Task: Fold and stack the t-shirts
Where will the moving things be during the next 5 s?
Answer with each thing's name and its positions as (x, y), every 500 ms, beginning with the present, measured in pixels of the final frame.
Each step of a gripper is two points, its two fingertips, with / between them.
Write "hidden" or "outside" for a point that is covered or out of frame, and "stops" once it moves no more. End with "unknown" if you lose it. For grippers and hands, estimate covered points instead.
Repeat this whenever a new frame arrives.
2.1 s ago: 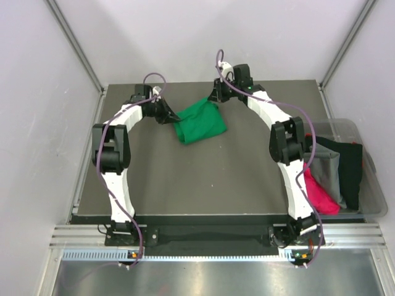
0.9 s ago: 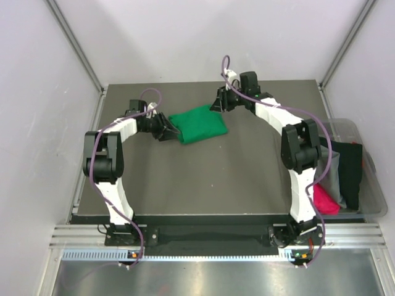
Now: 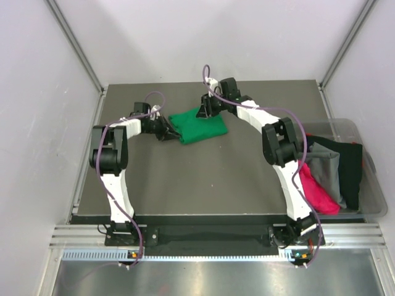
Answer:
green t-shirt: (199, 124) (199, 124) (199, 124) (199, 124) (199, 124) (197, 124) (187, 123) (154, 123) (131, 120) (126, 115) (125, 112)
robot's left gripper: (181, 136)/(181, 136) (176, 134)/(185, 122) (177, 139)/(186, 127) (174, 140)/(185, 130) (178, 139)/(186, 131) (185, 135)/(185, 135) (171, 126)/(171, 126) (131, 125)/(131, 125) (108, 120)/(108, 120) (105, 117)/(105, 117) (106, 117)/(106, 117)
robot's right gripper: (196, 117)/(200, 115) (197, 119)/(201, 117) (208, 115)/(213, 111) (222, 145)/(227, 141) (210, 133)/(213, 130) (209, 139)/(212, 135) (226, 138)/(230, 133) (238, 136)/(243, 130) (245, 134)/(250, 129) (246, 137)/(250, 132) (247, 136)/(252, 131)

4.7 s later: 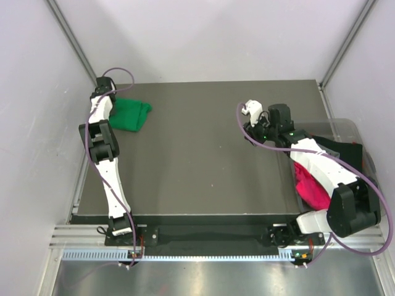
green t-shirt: (125, 113) (124, 111) (122, 107) (121, 104) (124, 107) (139, 115) (177, 136) (195, 147) (199, 150) stops
robot's left gripper: (106, 117)/(106, 117) (105, 115)/(105, 115) (101, 110)/(101, 110) (98, 104)/(98, 104) (99, 106)/(99, 106) (129, 119)/(129, 119) (186, 143)/(186, 143) (205, 141)/(218, 151) (169, 131)/(184, 139) (139, 148)/(154, 150) (132, 147)/(147, 147)
robot's right gripper: (246, 136)/(251, 132) (248, 135)/(253, 131) (250, 134)/(255, 130) (251, 136)/(256, 132) (251, 137)/(256, 132) (251, 135)/(256, 131) (252, 135)/(258, 130) (252, 135)/(258, 130) (224, 150)/(227, 143) (196, 157)/(198, 150) (195, 161)/(195, 161)

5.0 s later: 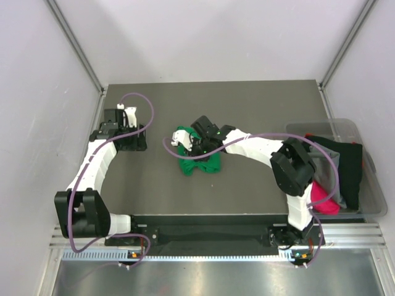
green t-shirt: (199, 150) (213, 130) (223, 141) (226, 150) (226, 150) (226, 150) (226, 150) (226, 149) (226, 147) (196, 141) (158, 141)
robot's left gripper: (132, 147)/(147, 147) (142, 143)/(156, 144) (183, 147)/(191, 152) (194, 131)/(200, 133) (198, 133)/(201, 134) (198, 131)/(202, 133) (198, 134)/(202, 135) (198, 135)/(201, 137) (201, 129)/(201, 129) (180, 59)/(180, 59) (178, 150)/(178, 150)
robot's right gripper: (195, 160)/(195, 160) (228, 103)/(228, 103) (248, 138)/(251, 134) (243, 137)/(246, 133) (244, 138)/(247, 134) (243, 138)/(247, 134) (244, 140)/(248, 136) (244, 140)/(247, 136) (245, 140)/(249, 136) (261, 119)/(265, 116) (266, 121)/(270, 118)

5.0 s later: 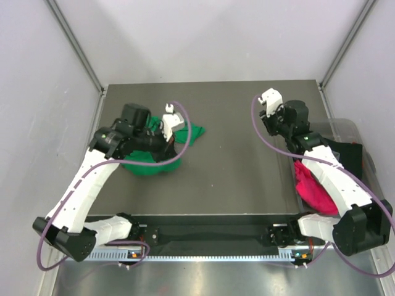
green t-shirt: (157, 146) (163, 136) (184, 134) (183, 131) (179, 132) (176, 132) (175, 132) (174, 131) (173, 133) (174, 134) (176, 134)
robot's left gripper: (178, 155)/(178, 155) (185, 121)/(185, 121) (203, 71)/(203, 71) (193, 49)/(193, 49) (183, 61)/(183, 61) (165, 53)/(165, 53) (161, 54)/(161, 54) (139, 45)/(139, 45) (147, 77)/(147, 77) (147, 80)/(147, 80) (145, 81)/(145, 81)
robot's right gripper: (265, 121)/(270, 118) (254, 137)/(258, 133) (253, 139)/(258, 134) (227, 159)/(230, 152) (198, 166)/(200, 157) (186, 170)/(188, 162) (194, 161)/(194, 161) (236, 104)/(239, 101) (202, 153)/(206, 146) (187, 164)/(190, 159) (189, 158)/(190, 156)

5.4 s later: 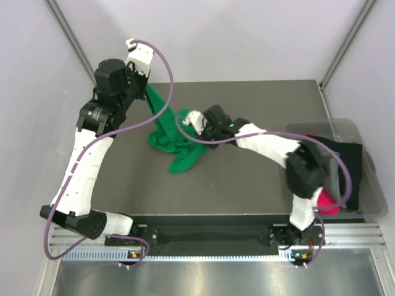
green t-shirt: (177, 134) (208, 114) (196, 132) (188, 143) stops
robot's left gripper: (143, 78)/(143, 78) (133, 68)/(133, 68) (143, 129)/(143, 129) (123, 135)/(132, 140) (138, 111)/(159, 127) (205, 141)/(210, 156) (225, 146)/(229, 160) (227, 143)/(229, 156) (223, 144)/(225, 155) (225, 146)/(227, 154) (226, 152)/(226, 152)
robot's right gripper: (206, 143)/(206, 143) (255, 90)/(255, 90) (229, 102)/(229, 102) (197, 121)/(198, 119) (228, 106)/(234, 100) (257, 125)/(264, 119) (288, 122)/(297, 120) (288, 126)/(297, 124) stops

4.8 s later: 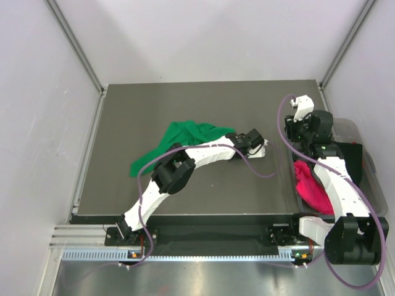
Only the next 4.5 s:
green t-shirt: (186, 145) (185, 136) (183, 128) (181, 127) (176, 141) (172, 152) (172, 152) (172, 152) (172, 152) (189, 139)
robot's left gripper: (226, 150)/(227, 153) (232, 134)/(232, 134) (205, 37)/(205, 37) (131, 62)/(131, 62) (135, 136)/(135, 136) (138, 146)/(138, 146) (139, 145)/(139, 145) (138, 145)/(138, 145) (138, 147)/(138, 147) (137, 130)/(137, 130)
robot's right gripper: (287, 128)/(295, 126) (287, 128)/(296, 125) (290, 114)/(299, 111) (267, 127)/(274, 123) (230, 142)/(233, 137) (216, 146)/(217, 140) (209, 142)/(210, 137) (207, 150)/(208, 145) (207, 144)/(207, 143) (220, 118)/(220, 118)

